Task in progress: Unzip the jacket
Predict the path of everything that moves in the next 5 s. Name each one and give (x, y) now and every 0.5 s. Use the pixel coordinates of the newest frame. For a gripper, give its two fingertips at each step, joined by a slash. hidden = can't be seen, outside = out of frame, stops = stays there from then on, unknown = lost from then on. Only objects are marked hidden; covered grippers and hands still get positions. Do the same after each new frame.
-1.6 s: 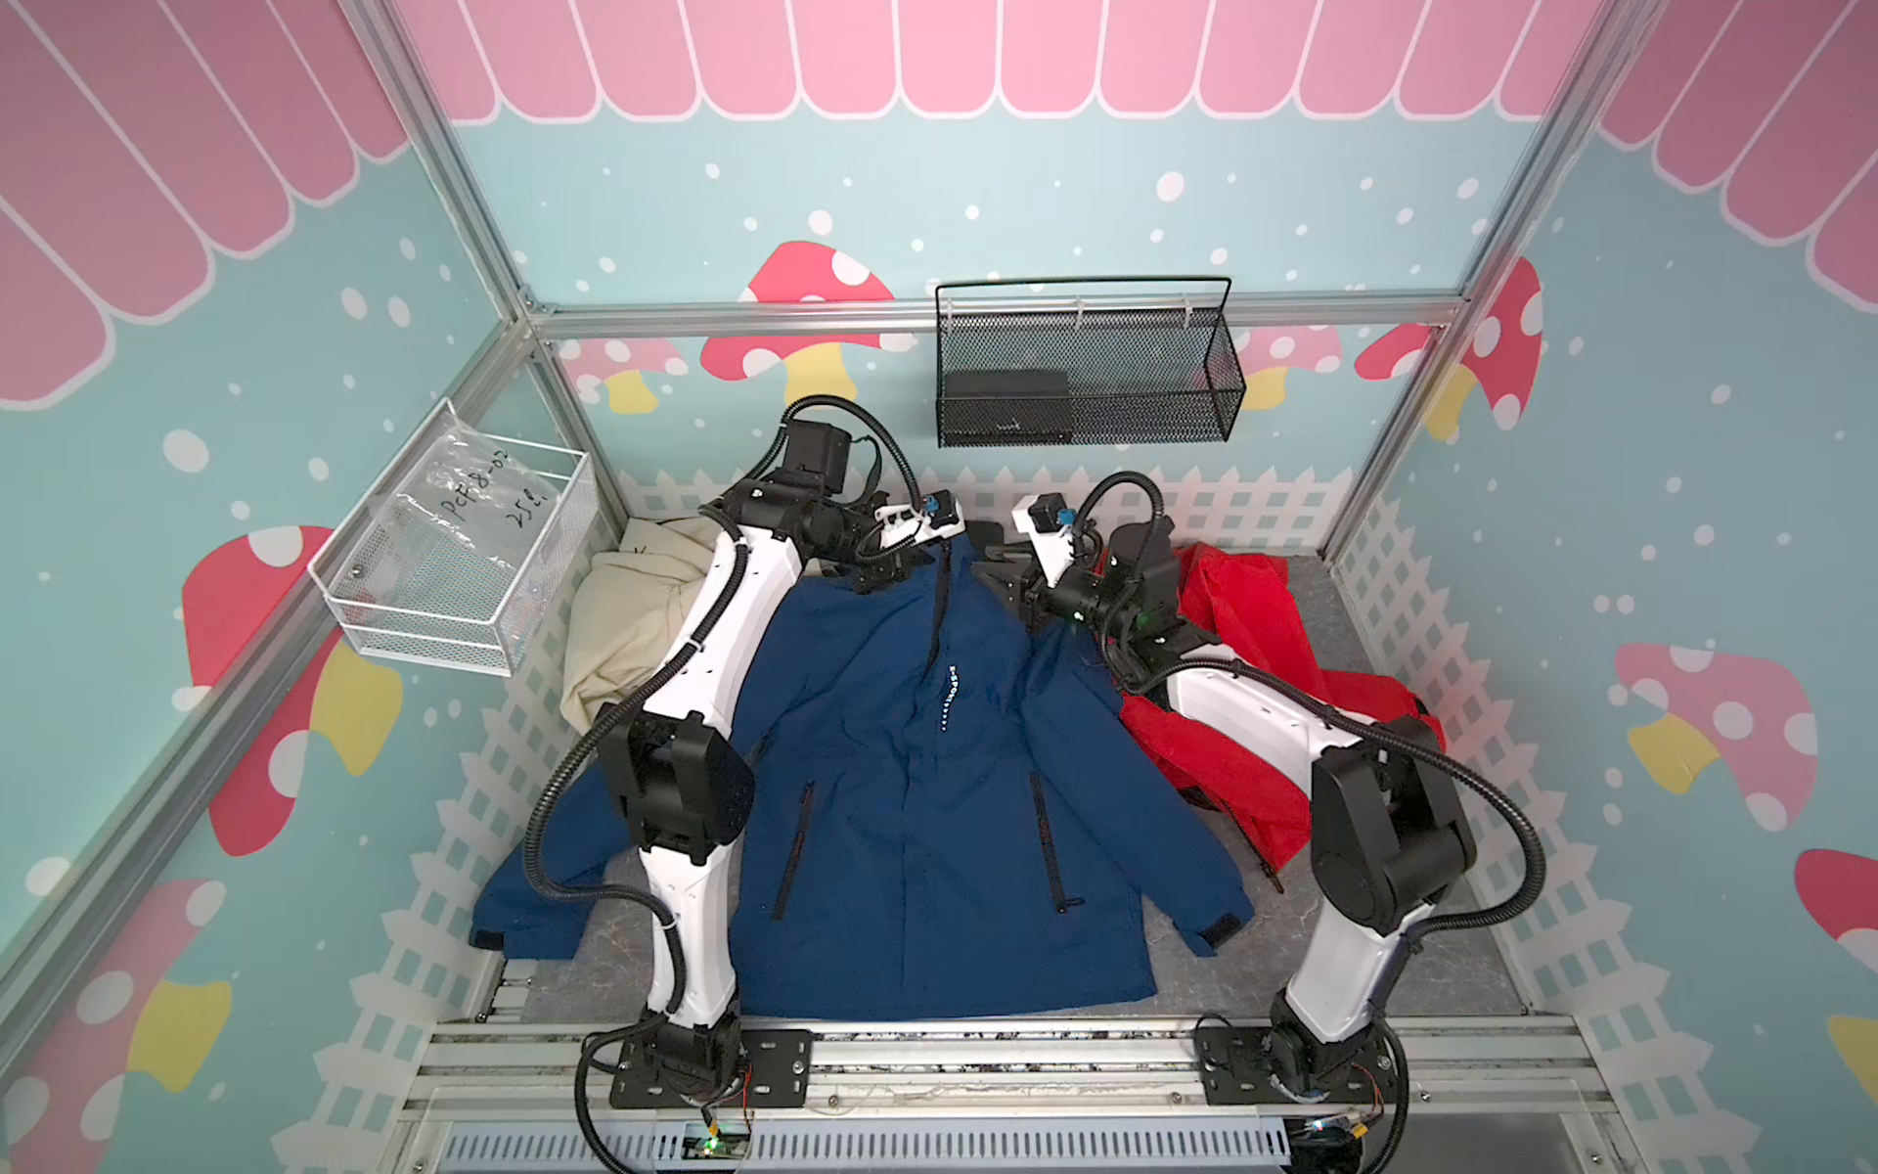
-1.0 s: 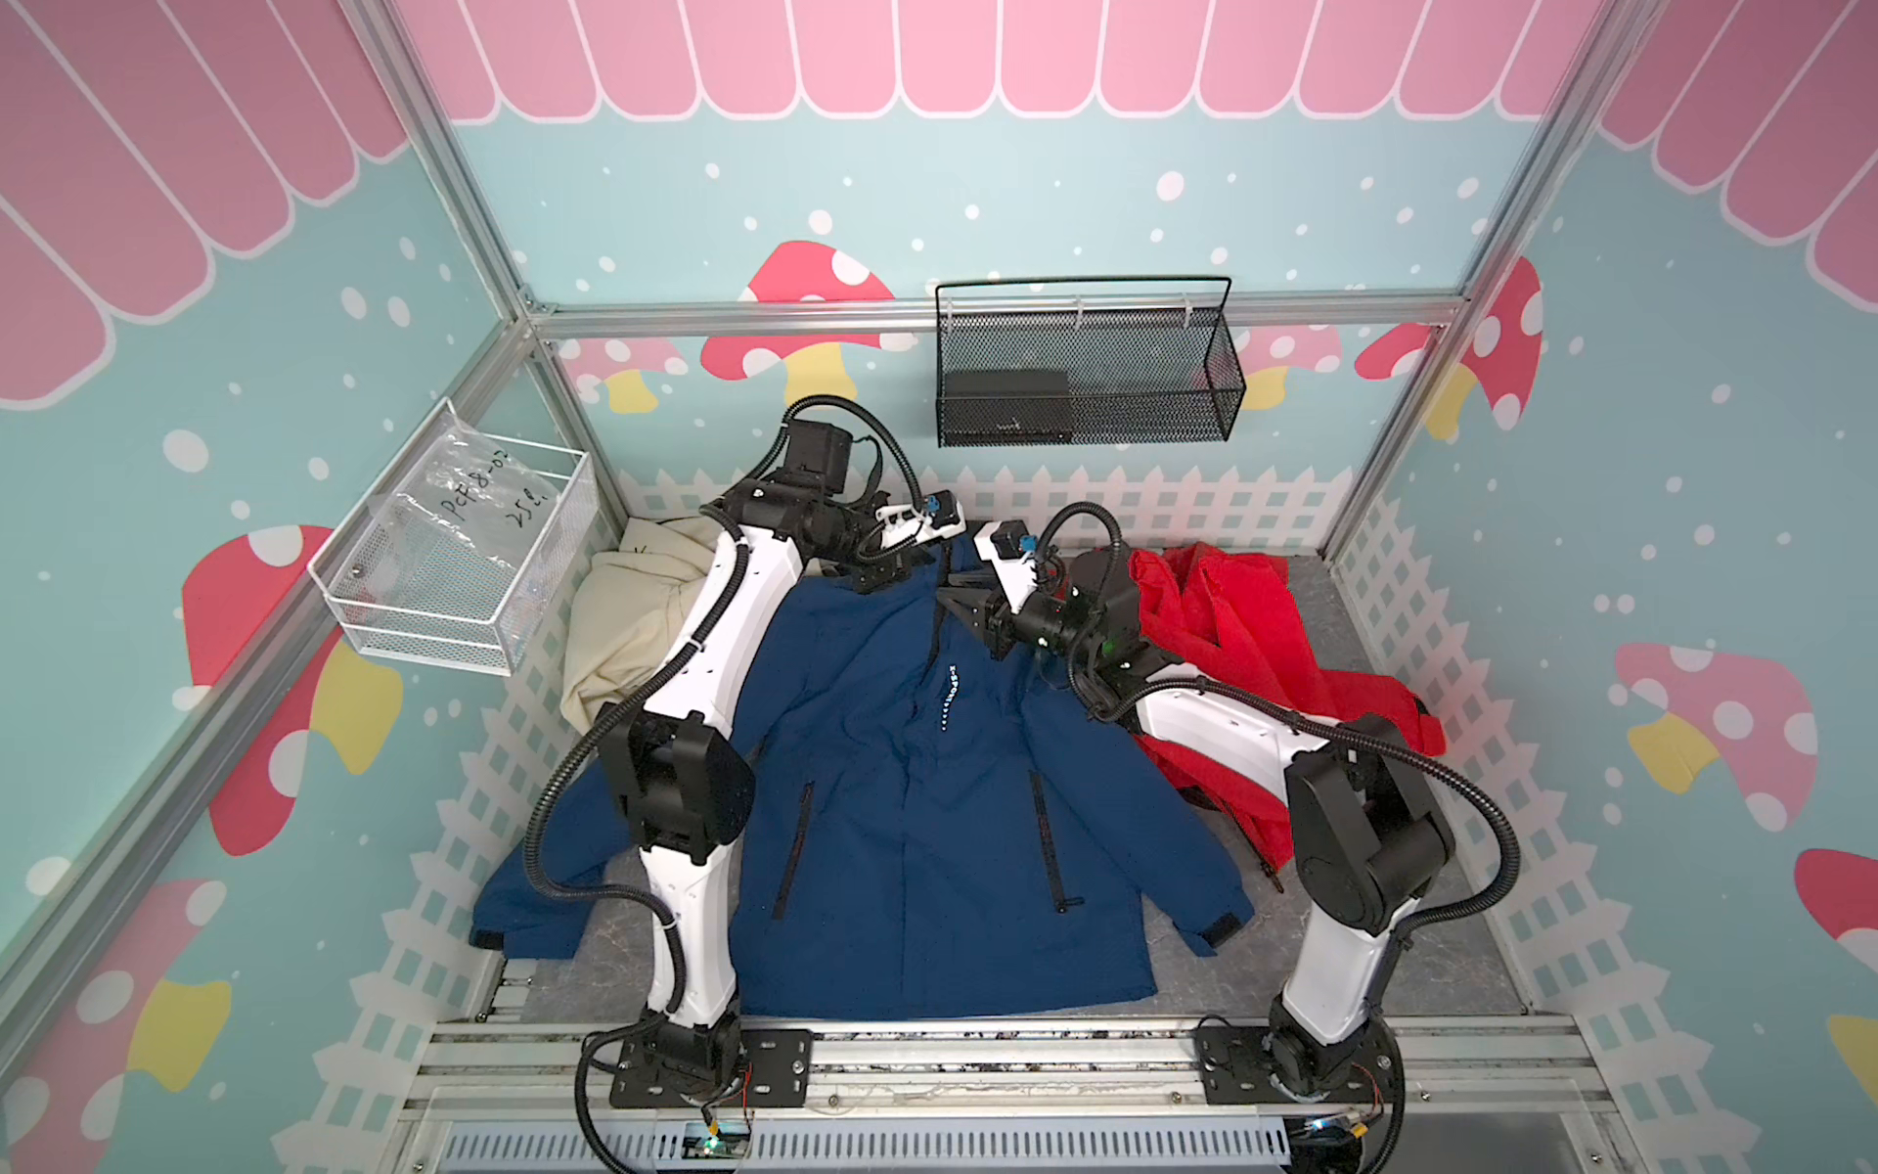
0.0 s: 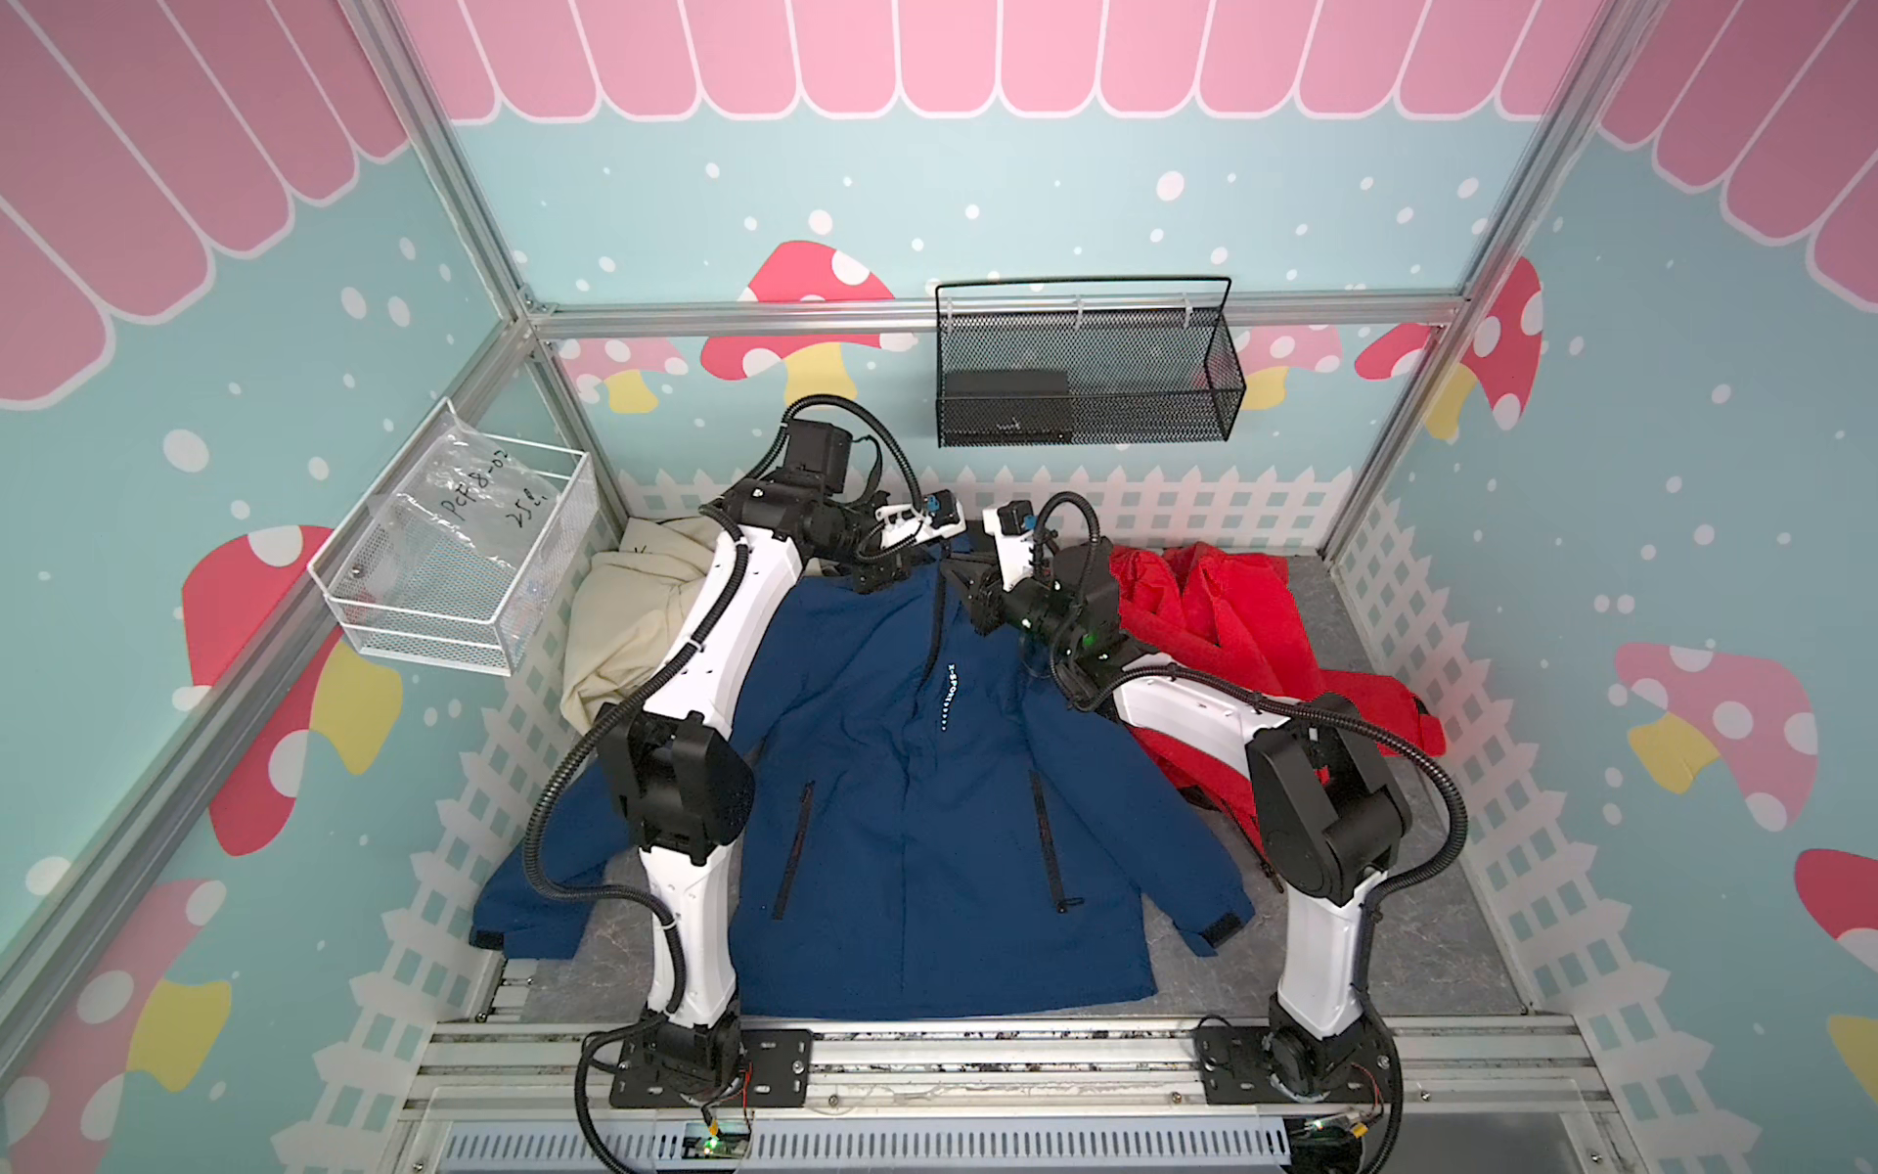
robot's right gripper: (942, 562)/(954, 556) (945, 556)/(951, 553) (947, 551)/(954, 547) (943, 551)/(946, 549) (955, 553)/(958, 551) (962, 554)/(966, 552) (961, 556)/(964, 554) (952, 597)/(954, 594) (950, 617)/(959, 608) (967, 582)/(1001, 551) (921, 589)/(939, 564)

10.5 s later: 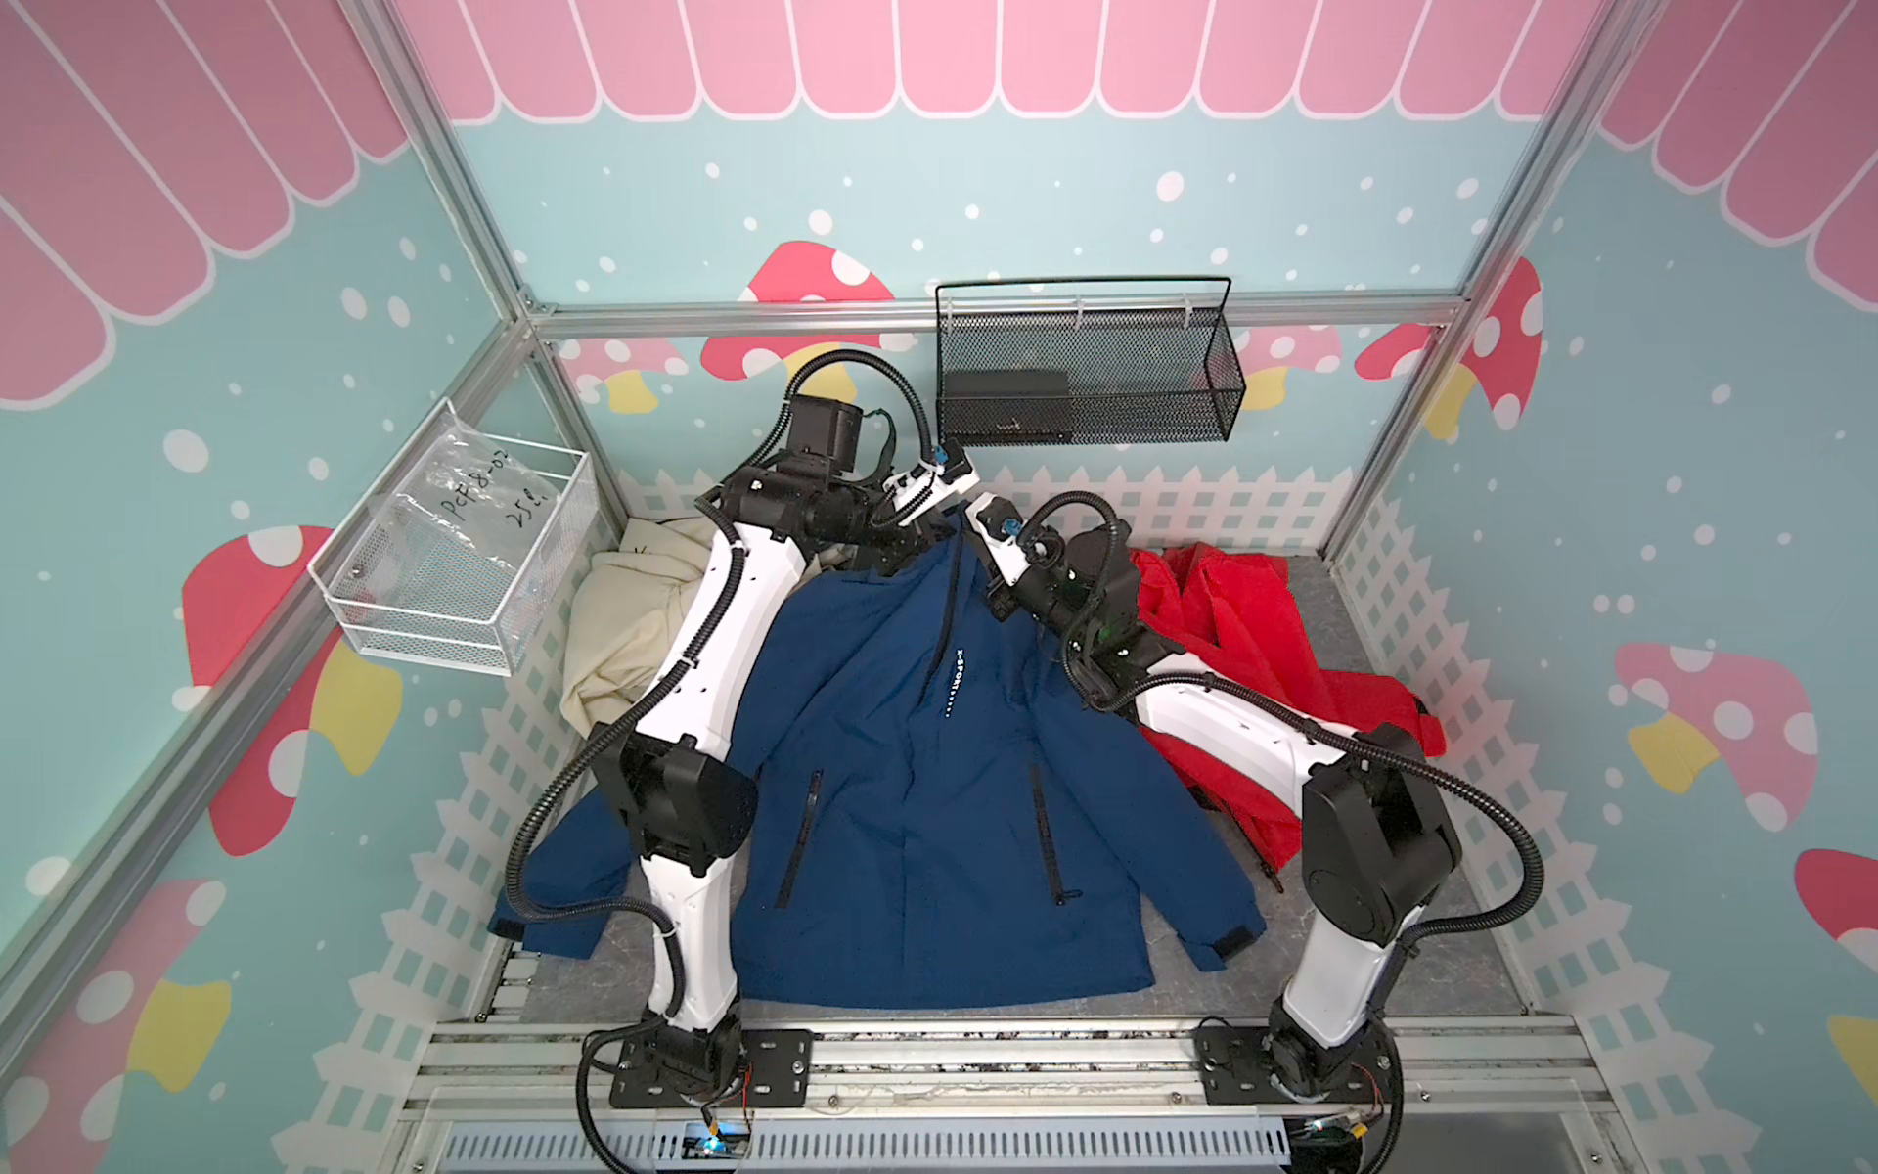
robot's left gripper: (952, 531)/(952, 532) (954, 527)/(954, 528) (958, 528)/(958, 529) (957, 534)/(958, 535) (955, 540)/(956, 541) (952, 540)/(953, 541) (963, 542)/(964, 543) (968, 537)/(968, 538) (982, 542)/(987, 550) (980, 532)/(991, 551) (964, 539)/(975, 564)
robot's right gripper: (964, 533)/(970, 527) (972, 527)/(975, 524) (983, 535)/(986, 532) (981, 545)/(983, 543) (977, 563)/(980, 560) (971, 566)/(973, 563) (986, 561)/(989, 558) (991, 552)/(993, 548) (989, 562)/(992, 559) stops

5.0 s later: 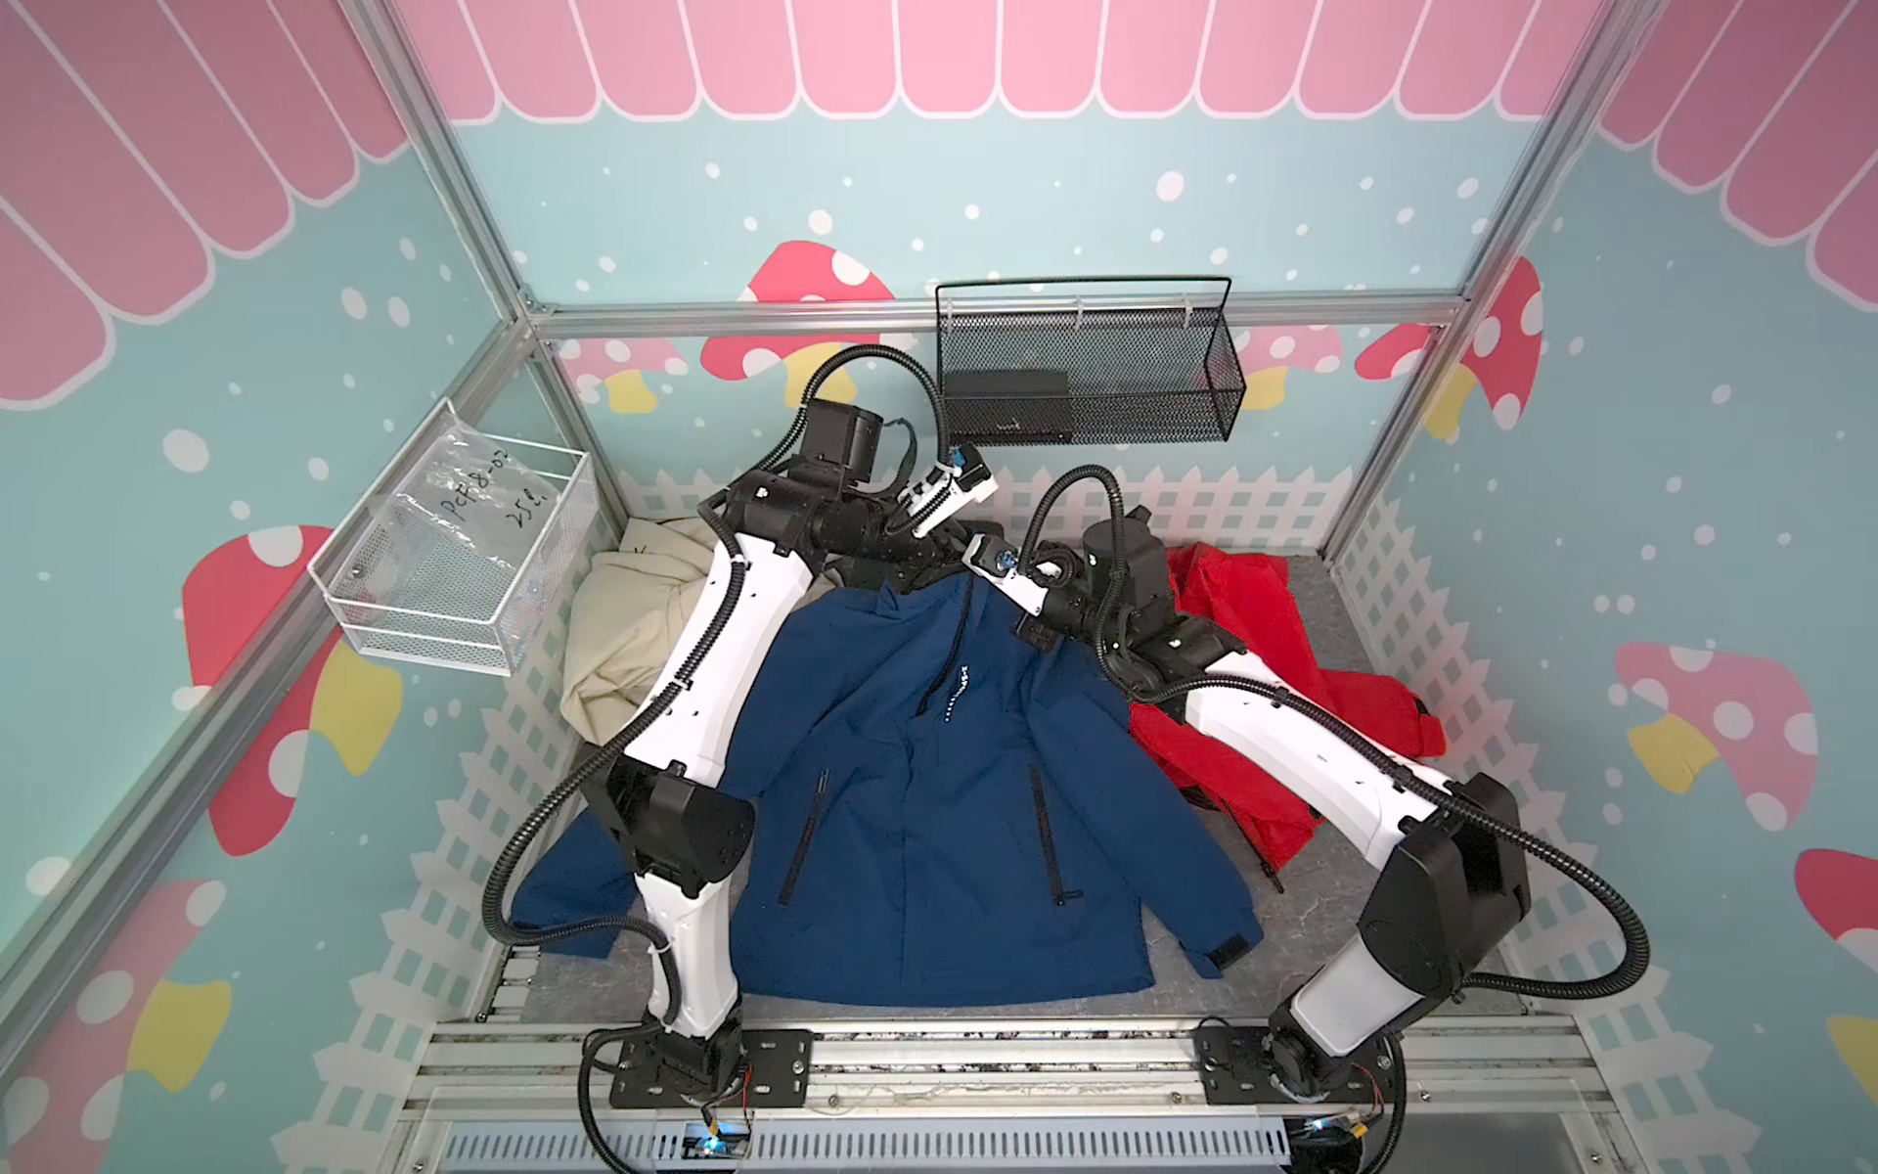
navy blue jacket: (910, 790) (910, 790) (910, 788) (910, 784) (911, 779) (912, 773) (914, 760) (916, 749) stops
robot's left gripper: (964, 539)/(975, 564) (967, 554)/(973, 565) (968, 549)/(968, 549) (956, 537)/(957, 538) (948, 496)/(949, 496) (944, 468)/(944, 468) (939, 440)/(940, 440) (929, 423)/(929, 424) (926, 417)/(927, 417) stops
robot's right gripper: (986, 575)/(988, 572) (986, 576)/(988, 572) (984, 568)/(986, 564) (966, 587)/(968, 584) (964, 605)/(964, 602) (967, 631)/(968, 628) (973, 662)/(974, 659) (974, 679)/(975, 675) (974, 709)/(975, 705) (976, 724)/(976, 720) (975, 747)/(975, 743)

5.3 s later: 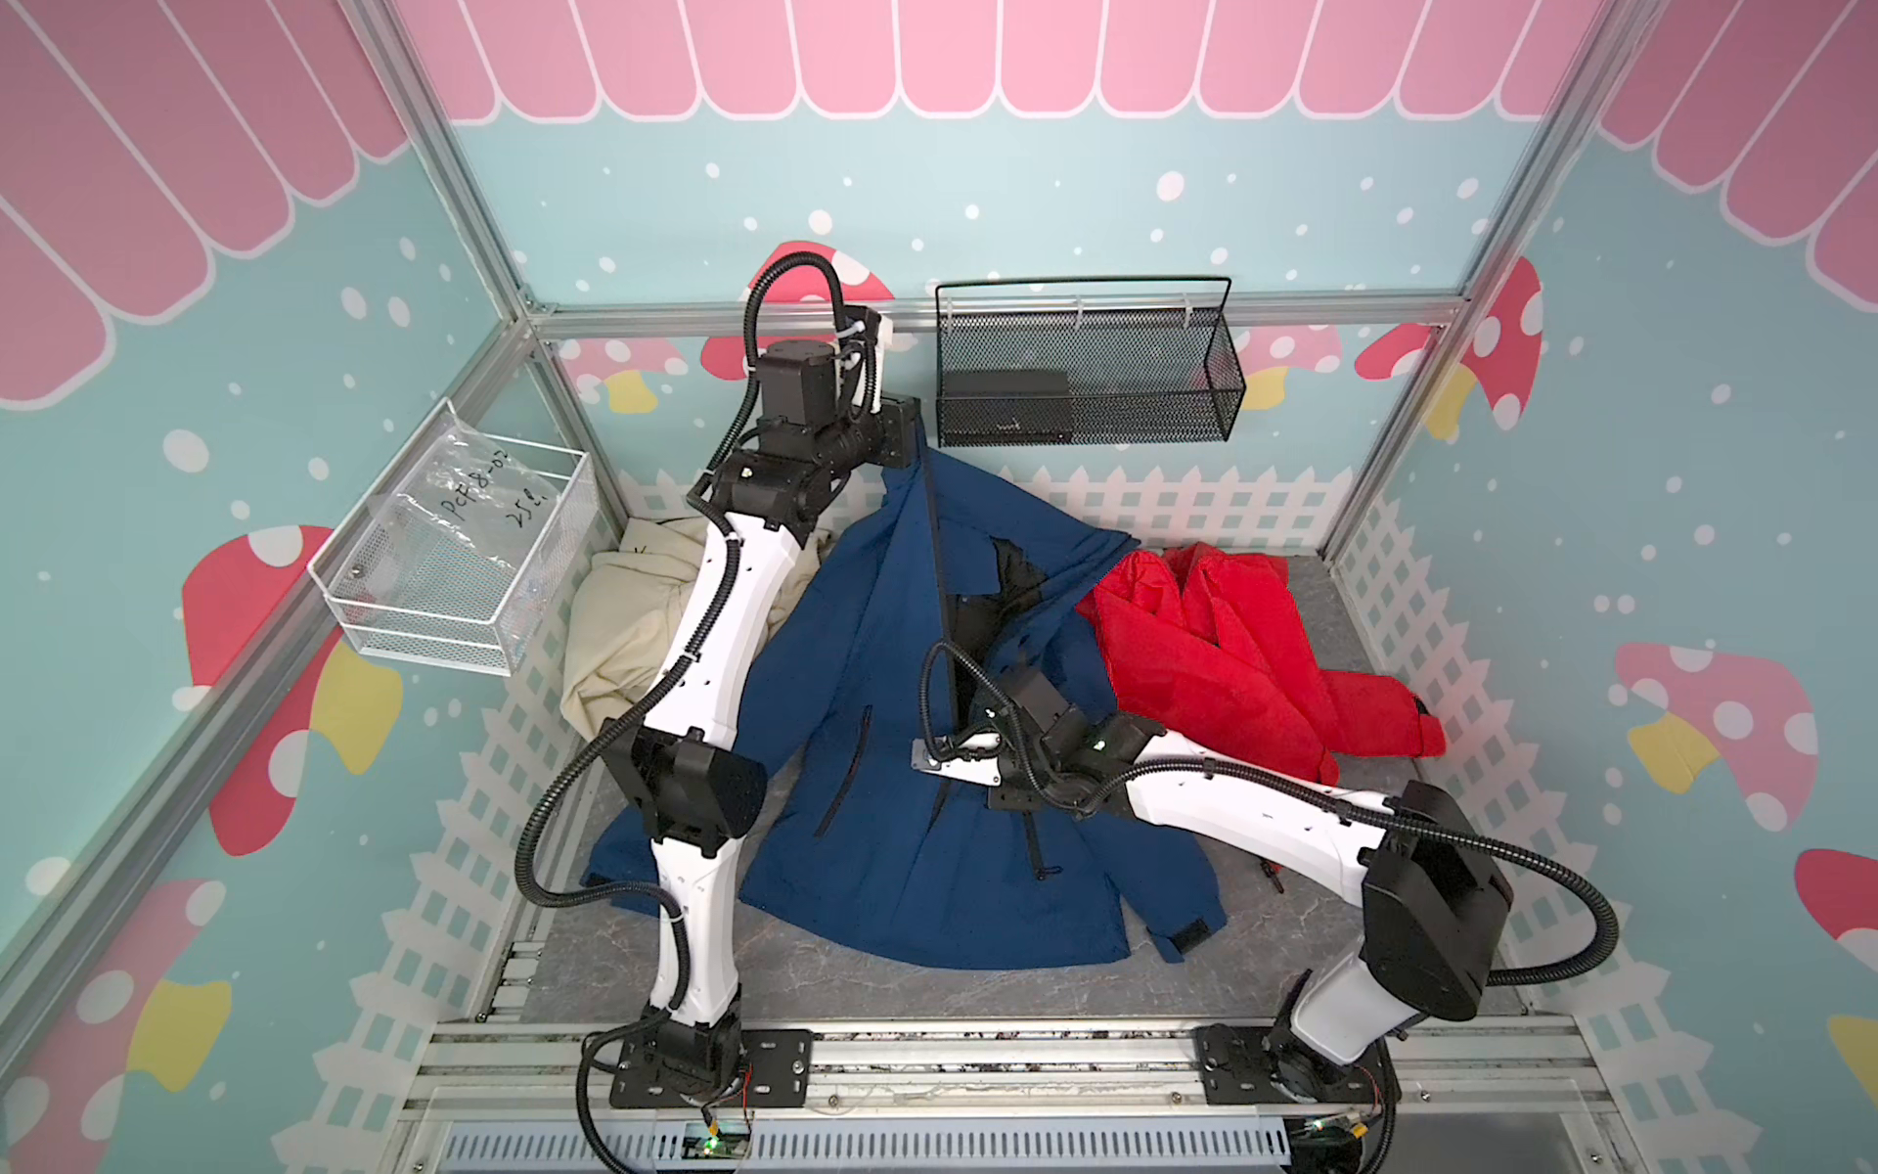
robot's left gripper: (913, 403)/(914, 403) (906, 393)/(906, 393) (901, 390)/(902, 390) (898, 389)/(899, 389) (897, 383)/(897, 383) (893, 375)/(894, 375) (891, 370)/(892, 370) (894, 366)/(895, 366) (891, 353)/(891, 353) (888, 355)/(889, 355) (852, 398)/(891, 393)
robot's right gripper: (975, 763)/(975, 759) (975, 783)/(975, 779) (973, 805)/(973, 801) (974, 817)/(974, 813) (973, 839)/(973, 835) (974, 864)/(974, 859) (973, 880)/(973, 876) (969, 883)/(969, 879) (977, 875)/(977, 871) (994, 878)/(994, 874) (995, 875)/(996, 871)

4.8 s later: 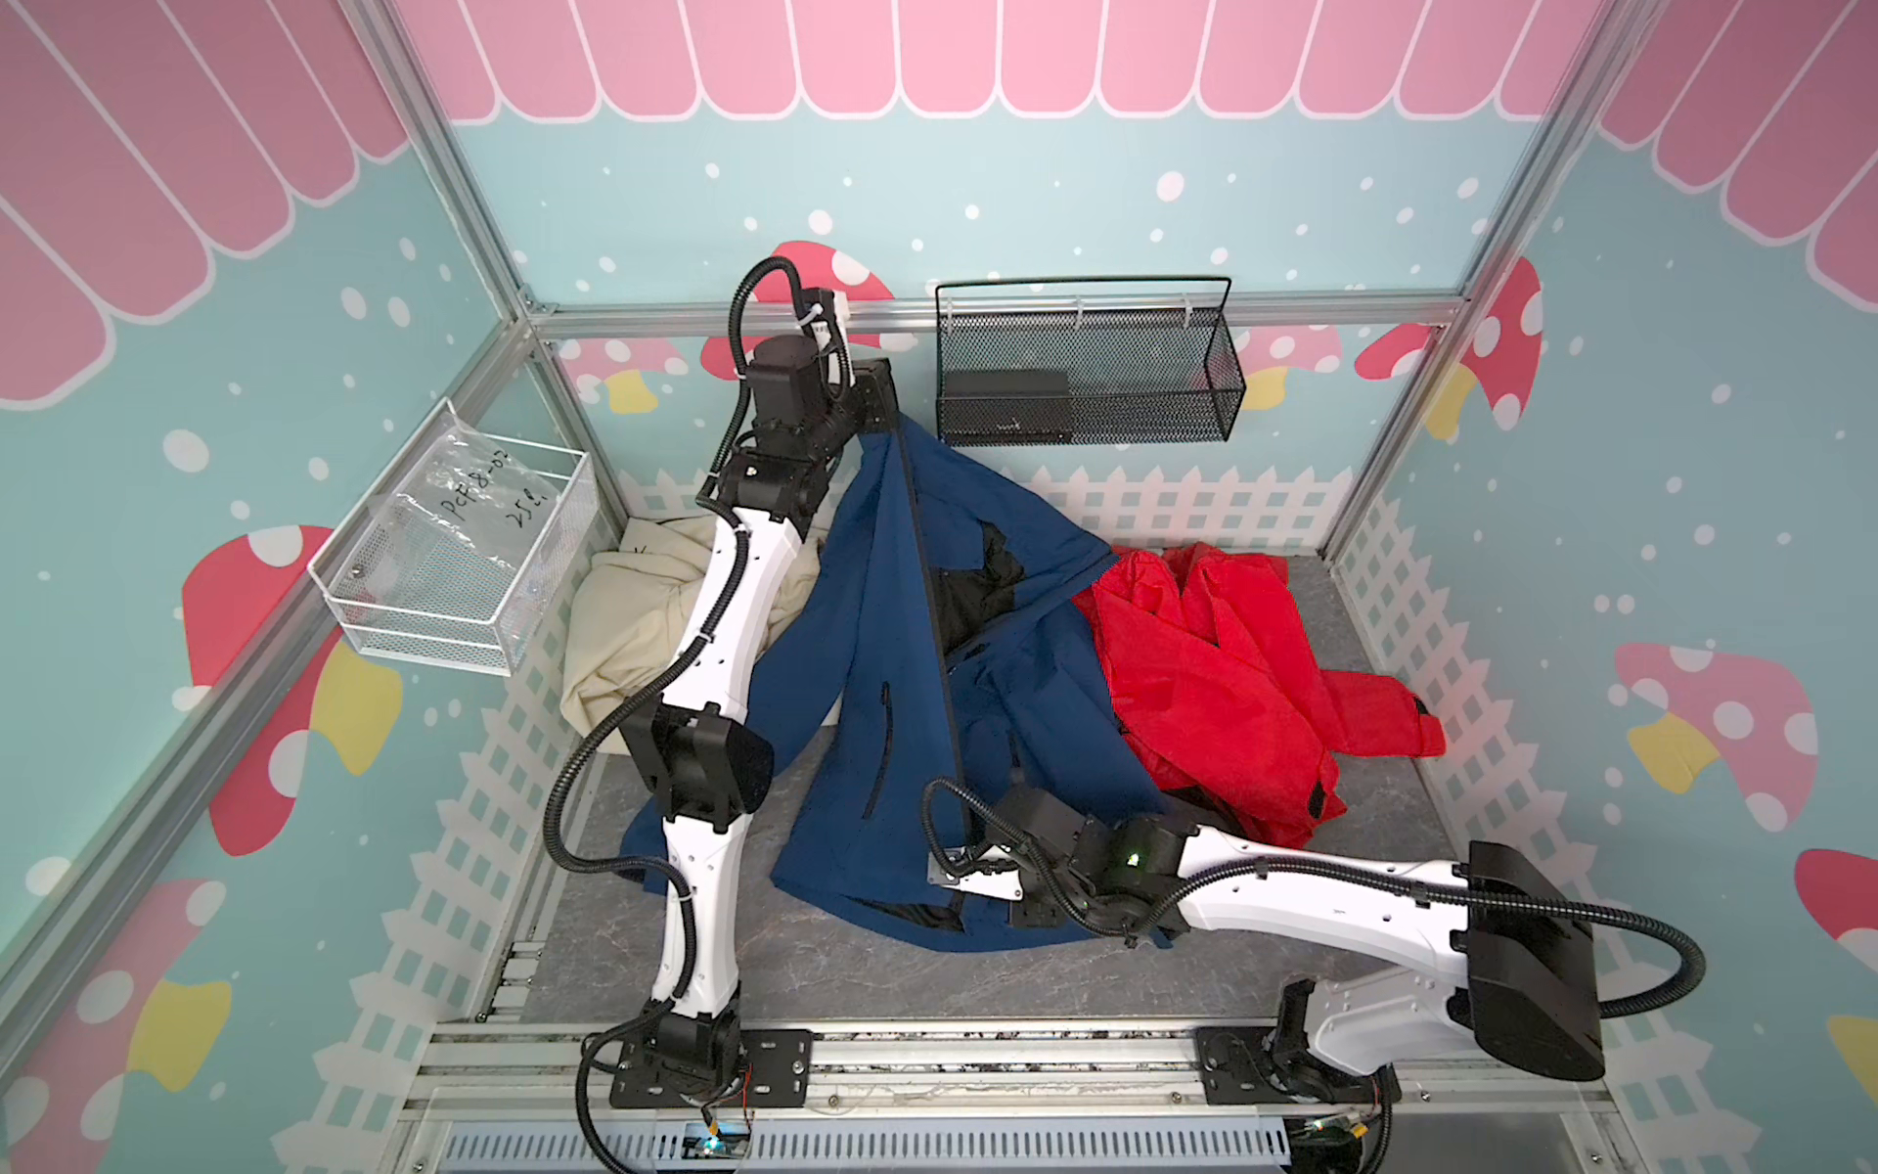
robot's left gripper: (882, 362)/(883, 362) (827, 533)/(879, 515) (884, 705)/(928, 684) (937, 787)/(982, 767) (963, 809)/(991, 797) (985, 803)/(991, 800) (978, 826)/(992, 819) (987, 819)/(987, 819) (982, 808)/(983, 808) (980, 803)/(980, 803) (975, 774)/(975, 773)

